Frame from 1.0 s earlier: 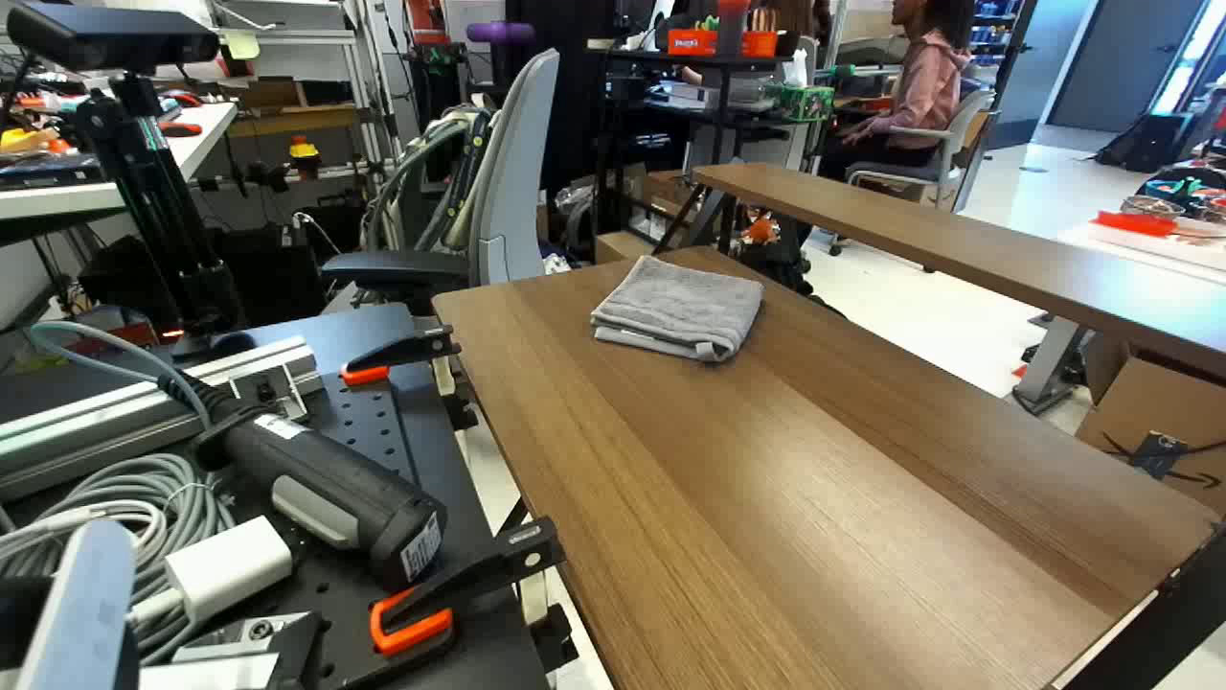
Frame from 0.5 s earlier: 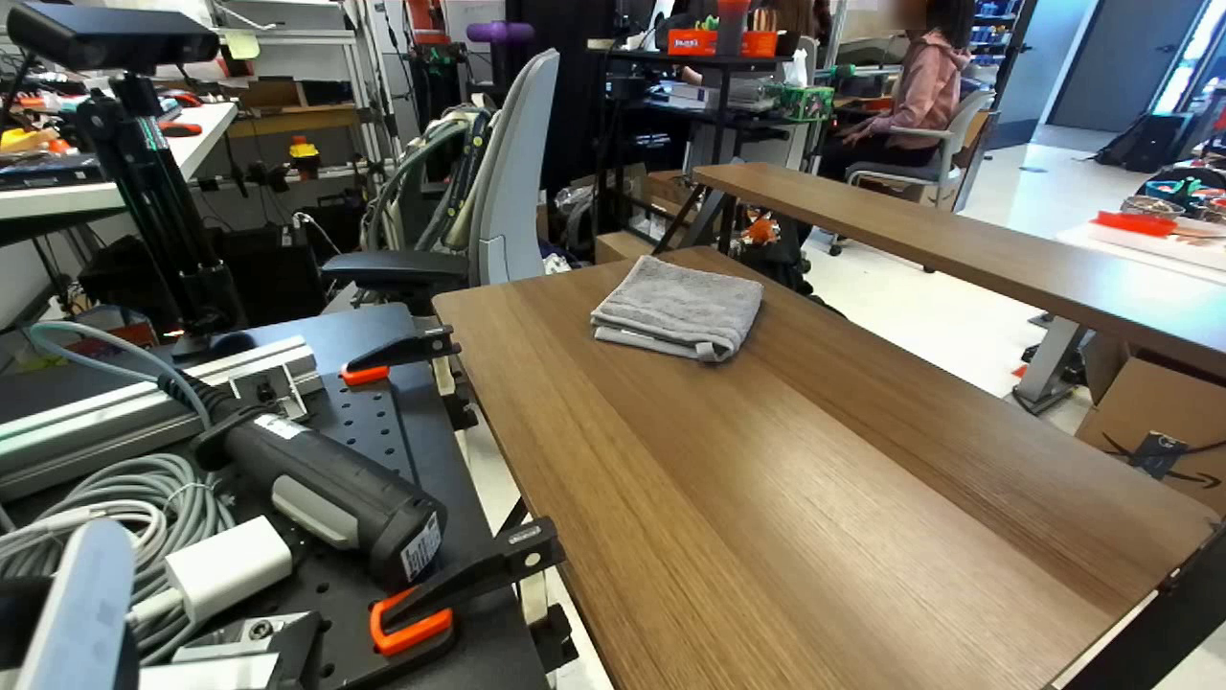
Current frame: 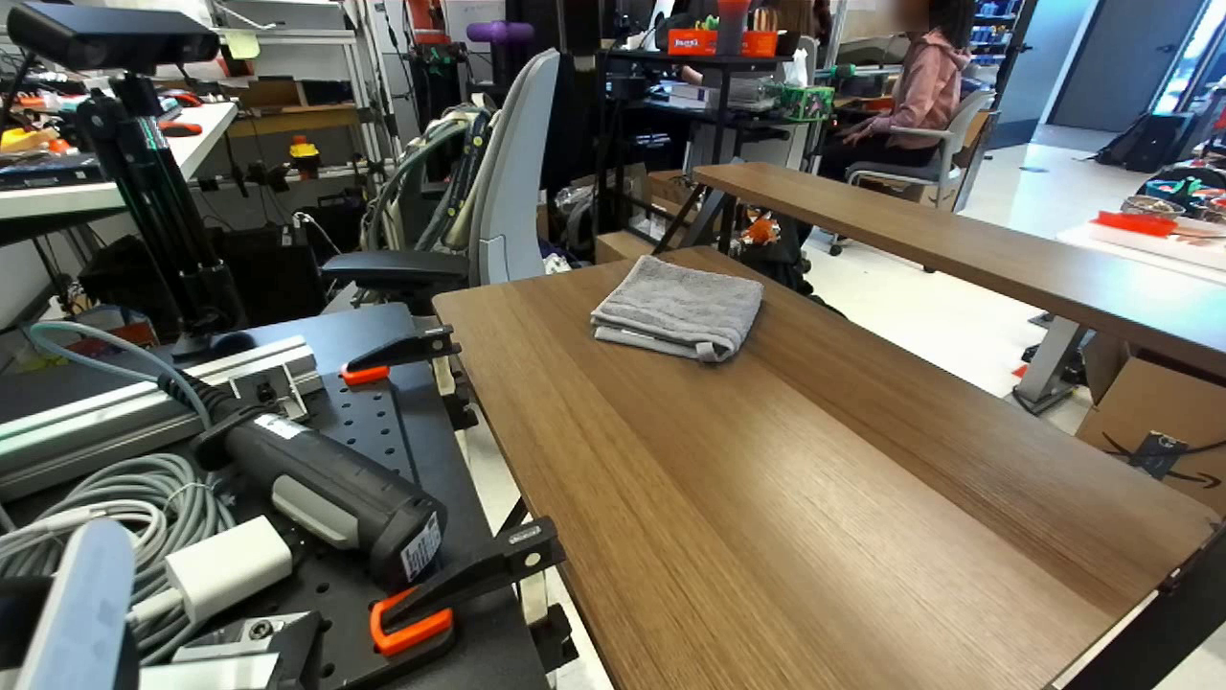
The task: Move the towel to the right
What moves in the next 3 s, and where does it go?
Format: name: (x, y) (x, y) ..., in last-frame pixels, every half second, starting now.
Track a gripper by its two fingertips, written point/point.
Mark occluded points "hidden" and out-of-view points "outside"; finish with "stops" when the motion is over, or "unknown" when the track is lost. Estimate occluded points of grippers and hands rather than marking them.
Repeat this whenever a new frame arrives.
folded gray towel: (678, 309) (678, 309) (678, 309) (678, 309) (681, 314) (705, 344) (761, 428)
robot gripper: (584, 69)/(596, 54) (636, 200)/(644, 178) (663, 284)/(671, 255) (669, 315)/(678, 283) (674, 337)/(683, 302) (695, 375)/(707, 333) (744, 468)/(764, 409)

